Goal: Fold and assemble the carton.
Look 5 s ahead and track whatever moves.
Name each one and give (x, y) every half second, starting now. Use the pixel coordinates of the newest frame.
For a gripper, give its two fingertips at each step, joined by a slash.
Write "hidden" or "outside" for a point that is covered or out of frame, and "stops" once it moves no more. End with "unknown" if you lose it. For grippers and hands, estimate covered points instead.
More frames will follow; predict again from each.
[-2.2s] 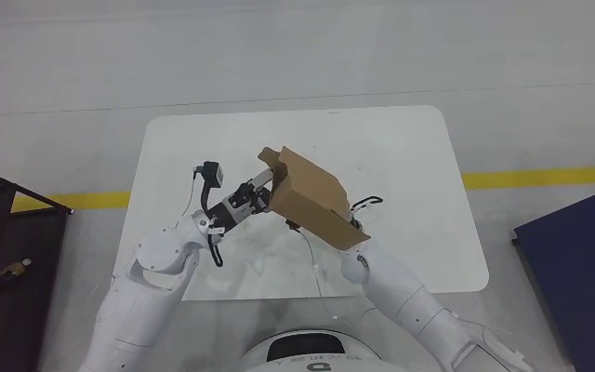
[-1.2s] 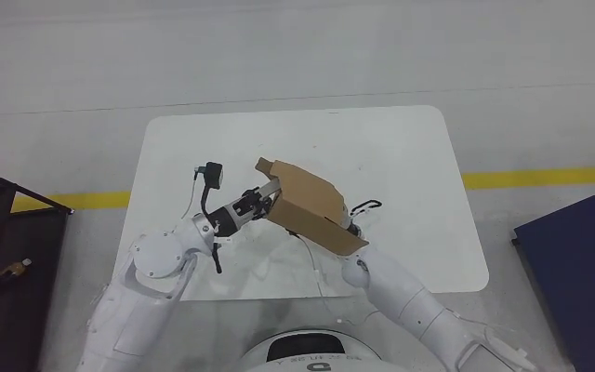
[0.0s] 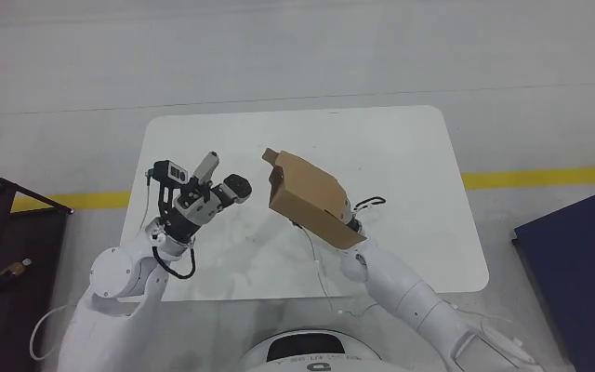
brown cardboard carton: (310, 197) (308, 204) (308, 207) (305, 207) (303, 205) (303, 204) (303, 207) (304, 210) stops
left gripper: (214, 153)/(247, 189) (219, 128)/(267, 173) (234, 126)/(282, 173) (235, 127)/(284, 177) (173, 117)/(243, 161) (173, 129)/(239, 166) (214, 141)/(267, 179) (231, 144)/(278, 183) (235, 145)/(277, 187) (239, 147)/(276, 192) (252, 162)/(272, 194)
right gripper: (314, 177)/(297, 199) (314, 183)/(296, 208) (313, 187)/(296, 212) (311, 186)/(293, 212) (310, 184)/(292, 210) (309, 184)/(291, 209) (310, 186)/(292, 212) (310, 188)/(293, 216) (310, 190)/(293, 218) stops

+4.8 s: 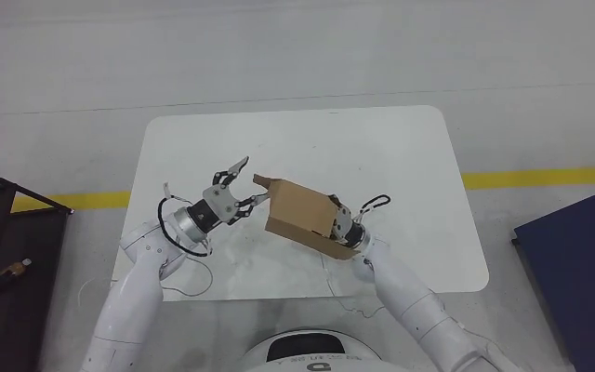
brown cardboard carton: (304, 215) (305, 213) (307, 210) (307, 212) (307, 213) (308, 213) (313, 211) (314, 211) (310, 212) (323, 206) (342, 193)
left gripper: (248, 156)/(272, 193) (258, 170)/(271, 195) (230, 156)/(251, 182) (244, 164)/(261, 189) (258, 172)/(272, 196) (267, 178)/(277, 202) (270, 184)/(280, 213) (271, 186)/(284, 227) (276, 193)/(287, 242) (286, 197)/(298, 248) (272, 168)/(293, 219)
right gripper: (311, 193)/(295, 221) (312, 191)/(297, 220) (314, 189)/(298, 219) (314, 190)/(298, 220) (314, 191)/(298, 221) (315, 191)/(299, 221) (318, 190)/(302, 218) (319, 191)/(302, 218) (318, 190)/(300, 219) (326, 185)/(309, 209) (344, 173)/(326, 192)

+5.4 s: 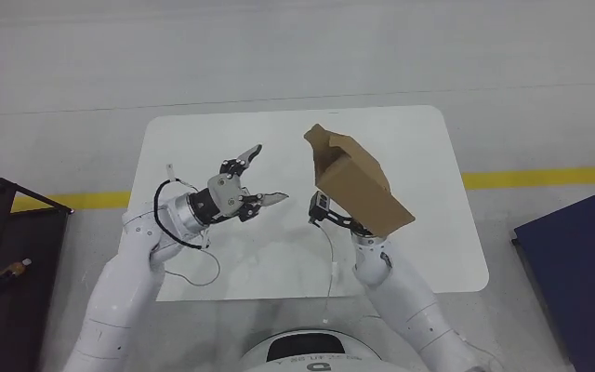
brown cardboard carton: (357, 182) (356, 186) (353, 187) (350, 190) (348, 190) (342, 190) (341, 190) (342, 190) (339, 189) stops
left gripper: (261, 144)/(289, 196) (287, 122)/(306, 159) (292, 113)/(310, 145) (276, 112)/(305, 152) (264, 112)/(296, 154) (258, 110)/(297, 160) (278, 99)/(314, 145) (295, 101)/(319, 130) (302, 105)/(325, 139) (304, 113)/(323, 144) (300, 114)/(320, 146)
right gripper: (359, 163)/(340, 179) (358, 164)/(339, 180) (353, 166)/(335, 181) (352, 168)/(333, 184) (350, 168)/(331, 184) (344, 169)/(326, 186) (343, 169)/(324, 186) (343, 169)/(324, 186) (341, 167)/(322, 184) stops

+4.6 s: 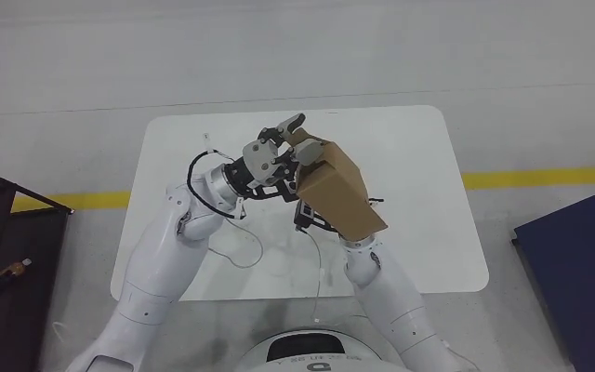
brown cardboard carton: (337, 187) (335, 187) (334, 186) (334, 185) (333, 185) (331, 185) (329, 184) (327, 184) stops
left gripper: (304, 114)/(323, 145) (299, 113)/(319, 146) (284, 106)/(304, 140) (280, 105)/(300, 138) (292, 112)/(309, 141) (291, 111)/(308, 141) (291, 111)/(307, 140) (292, 110)/(307, 139) (292, 109)/(307, 137) (295, 113)/(309, 140) (295, 121)/(310, 150)
right gripper: (338, 166)/(320, 183) (337, 166)/(318, 183) (337, 165)/(318, 183) (337, 165)/(318, 182) (336, 165)/(318, 182) (334, 164)/(315, 182) (332, 164)/(313, 181) (330, 164)/(311, 182) stops

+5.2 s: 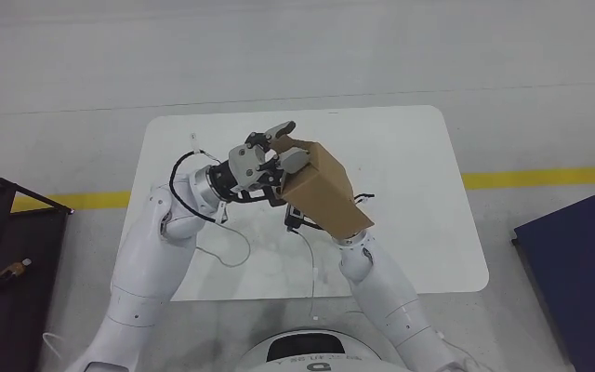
brown cardboard carton: (323, 187) (324, 189) (320, 186) (315, 187) (316, 188) (318, 189) (319, 189) (319, 190) (316, 193) (314, 206) (314, 208)
left gripper: (295, 123)/(310, 153) (298, 133)/(312, 166) (286, 128)/(310, 187) (266, 116)/(297, 187) (265, 119)/(296, 189) (257, 119)/(290, 187) (233, 109)/(271, 178) (209, 99)/(253, 168) (200, 97)/(244, 165) (250, 126)/(267, 193) (260, 142)/(269, 190)
right gripper: (326, 166)/(308, 184) (327, 166)/(309, 185) (324, 166)/(305, 184) (320, 167)/(301, 186) (320, 169)/(302, 188) (322, 170)/(304, 189) (323, 170)/(305, 190) (324, 170)/(306, 190) (321, 173)/(302, 194) (318, 188)/(303, 212) (318, 190)/(303, 214)

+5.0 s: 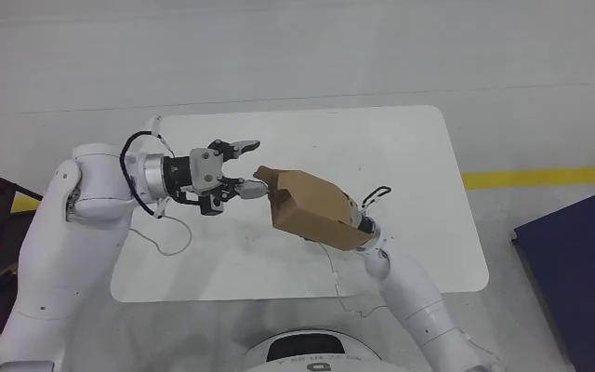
left gripper: (260, 142)/(269, 190) (266, 147)/(273, 186) (274, 155)/(277, 182) (279, 170)/(280, 182) (278, 179)/(279, 188) (279, 183)/(281, 195) (283, 185)/(282, 200) (282, 191)/(282, 205) (284, 192)/(284, 209) (286, 193)/(286, 214) (288, 193)/(288, 219)

